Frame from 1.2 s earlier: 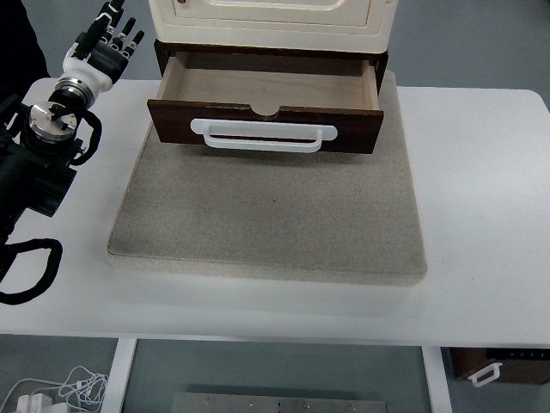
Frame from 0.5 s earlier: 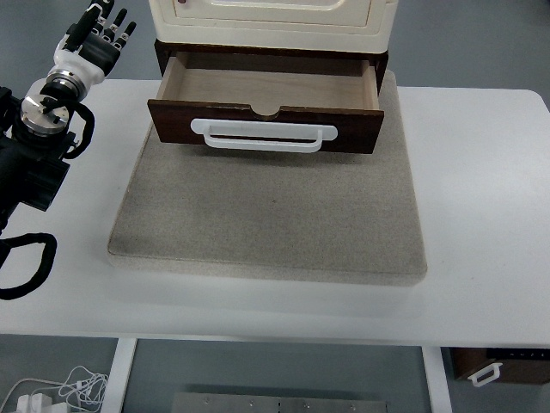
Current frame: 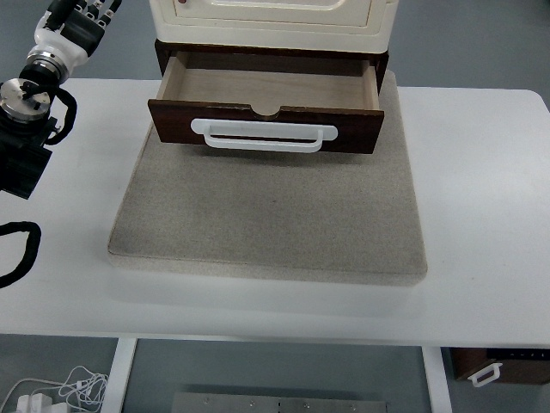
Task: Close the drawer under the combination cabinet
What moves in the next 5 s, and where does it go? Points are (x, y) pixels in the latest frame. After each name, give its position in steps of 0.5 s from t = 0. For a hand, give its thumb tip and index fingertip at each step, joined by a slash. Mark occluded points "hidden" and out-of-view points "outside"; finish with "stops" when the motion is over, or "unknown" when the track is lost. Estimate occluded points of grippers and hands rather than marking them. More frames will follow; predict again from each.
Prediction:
dark wooden drawer with white handle: (266, 104) (266, 104) (266, 104) (266, 104) (266, 104) (266, 104) (266, 104) (266, 104) (266, 104) (267, 98) (269, 91)
black and white robot hand: (75, 0)/(91, 0) outside outside outside outside (368, 159)/(430, 76) (310, 253)/(380, 196) (272, 254)/(328, 209) (255, 230)/(302, 187) (255, 212)/(299, 170) (255, 196)/(295, 152)

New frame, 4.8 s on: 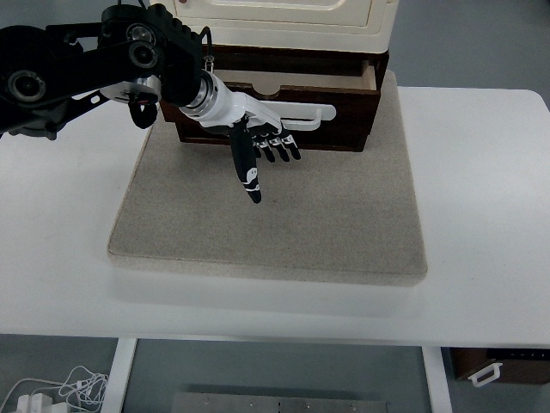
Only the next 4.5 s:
dark wooden drawer with white handle: (268, 93) (269, 89) (270, 82) stops
black and white robot hand: (257, 201)/(298, 158) (252, 188)/(290, 144) (241, 168)/(273, 122) (235, 155)/(263, 108) (235, 155)/(264, 108) (264, 161)/(307, 114) (349, 108)/(406, 41) outside outside outside

